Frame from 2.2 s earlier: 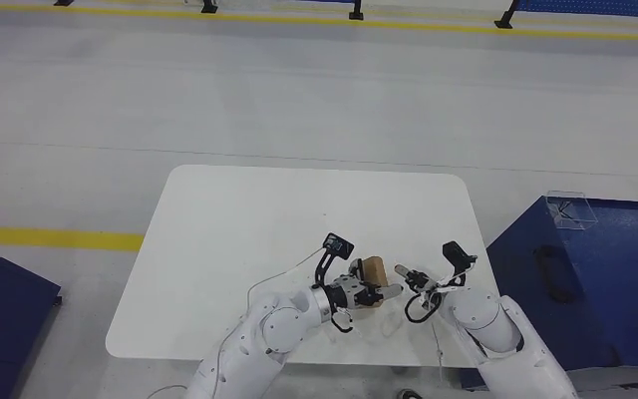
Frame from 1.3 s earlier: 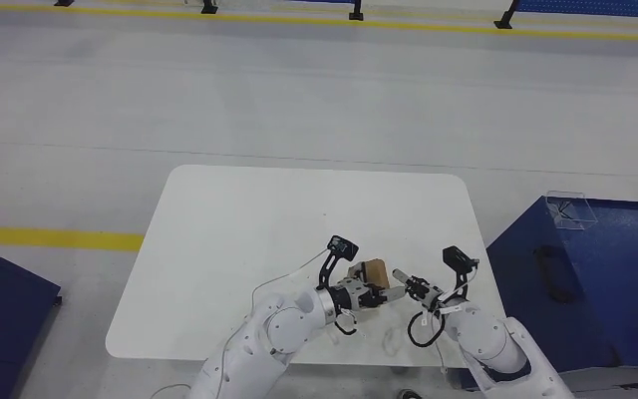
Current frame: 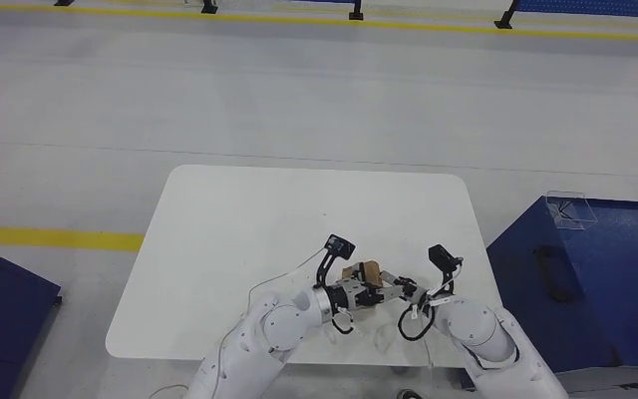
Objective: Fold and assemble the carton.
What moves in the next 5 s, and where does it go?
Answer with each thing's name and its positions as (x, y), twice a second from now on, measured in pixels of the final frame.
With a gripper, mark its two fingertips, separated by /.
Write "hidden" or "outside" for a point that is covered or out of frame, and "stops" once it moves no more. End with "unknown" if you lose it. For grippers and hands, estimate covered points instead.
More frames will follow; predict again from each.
brown cardboard carton: (363, 285) (363, 284) (361, 286) (355, 287) (351, 288) stops
robot's left gripper: (367, 271)/(404, 291) (365, 272)/(401, 291) (363, 274)/(400, 293) (363, 276)/(400, 295) (363, 277)/(399, 297) (360, 278)/(396, 297) (352, 266)/(387, 287) (353, 265)/(388, 288) (343, 270)/(355, 320) (338, 258)/(356, 304) (336, 260)/(354, 314)
robot's right gripper: (379, 272)/(414, 300) (387, 271)/(421, 300) (376, 277)/(414, 303) (371, 279)/(409, 305) (366, 280)/(405, 304) (364, 279)/(403, 304) (372, 273)/(406, 302) (372, 272)/(406, 301) (361, 263)/(401, 281) (350, 275)/(395, 289) (357, 262)/(396, 283)

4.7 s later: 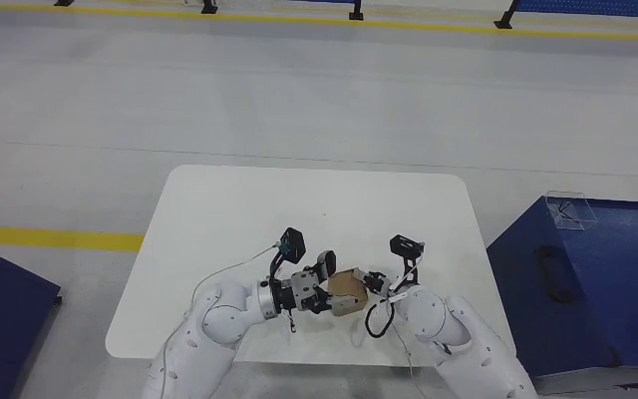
brown cardboard carton: (348, 291) (348, 291) (348, 291) (348, 291) (351, 291) (352, 288) (337, 285) (326, 292) (338, 289) (345, 286) (345, 286)
robot's left gripper: (338, 258)/(356, 304) (334, 268)/(352, 326) (329, 261)/(351, 312) (333, 265)/(352, 317) (339, 272)/(352, 307) (341, 270)/(354, 303) (335, 253)/(343, 292) (334, 274)/(331, 311) (340, 247)/(345, 308) (323, 246)/(340, 281) (358, 266)/(358, 267)
robot's right gripper: (351, 271)/(394, 287) (387, 244)/(421, 273) (404, 241)/(439, 269) (404, 241)/(439, 269) (404, 241)/(439, 269) (404, 241)/(439, 269) (427, 233)/(460, 264) (430, 239)/(462, 271) (429, 238)/(462, 270) (421, 237)/(456, 268) (421, 237)/(456, 268)

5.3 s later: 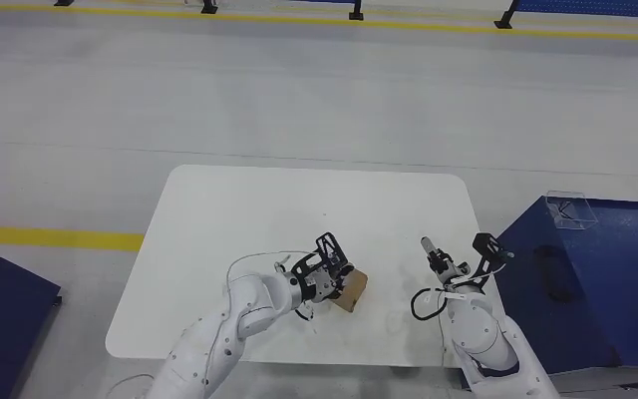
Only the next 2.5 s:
robot's left gripper: (353, 271)/(353, 272) (348, 273)/(348, 274) (347, 278)/(348, 279) (349, 273)/(350, 273) (354, 274)/(354, 274) (346, 251)/(364, 282)

